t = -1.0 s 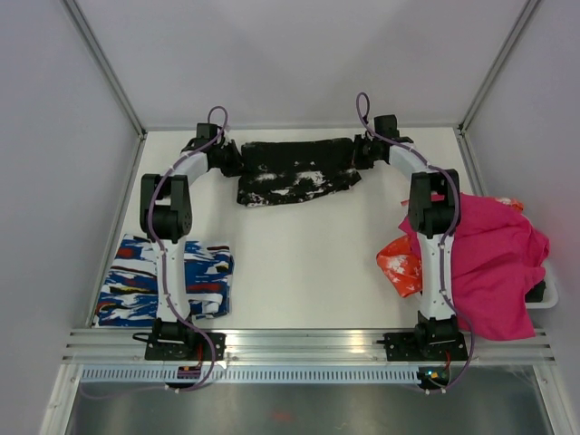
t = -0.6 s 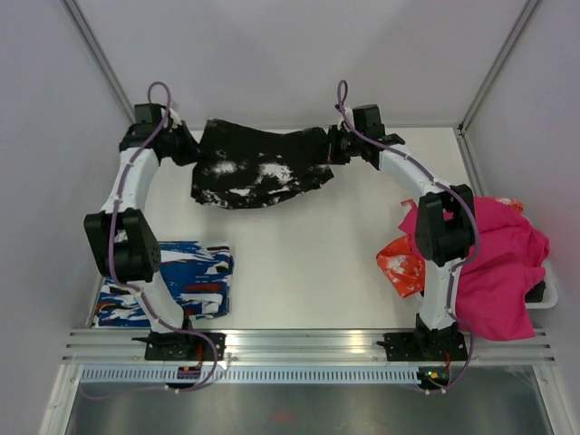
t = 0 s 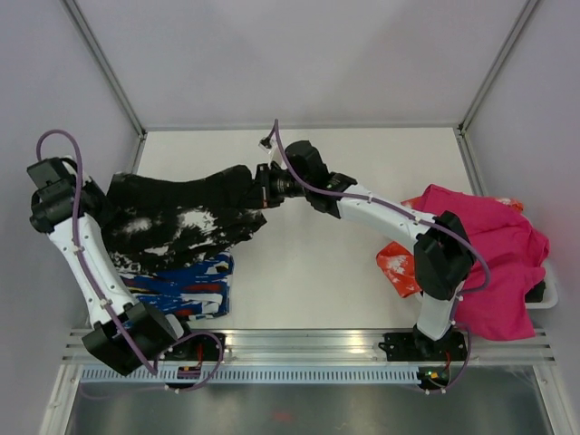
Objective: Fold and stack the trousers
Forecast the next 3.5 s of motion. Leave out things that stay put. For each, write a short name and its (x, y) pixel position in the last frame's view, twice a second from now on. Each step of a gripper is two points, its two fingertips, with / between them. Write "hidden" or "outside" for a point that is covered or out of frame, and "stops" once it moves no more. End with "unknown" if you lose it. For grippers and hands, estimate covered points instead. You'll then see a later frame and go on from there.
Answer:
black and white patterned trousers: (177, 221) (170, 239) (163, 256) (159, 265) (159, 272) (162, 275) stops
robot's left gripper: (112, 216)/(112, 216) (107, 257)/(107, 257) (99, 265)/(99, 265) (97, 267)/(97, 267) (99, 271)/(99, 271) (44, 215)/(77, 197) (138, 168)/(168, 161) (156, 177)/(189, 175)
robot's right gripper: (242, 205)/(242, 205) (225, 247)/(225, 247) (213, 248)/(213, 248) (213, 254)/(213, 254) (214, 262)/(215, 261) (221, 247)/(244, 231) (321, 119)/(352, 120) (350, 128)/(384, 126)

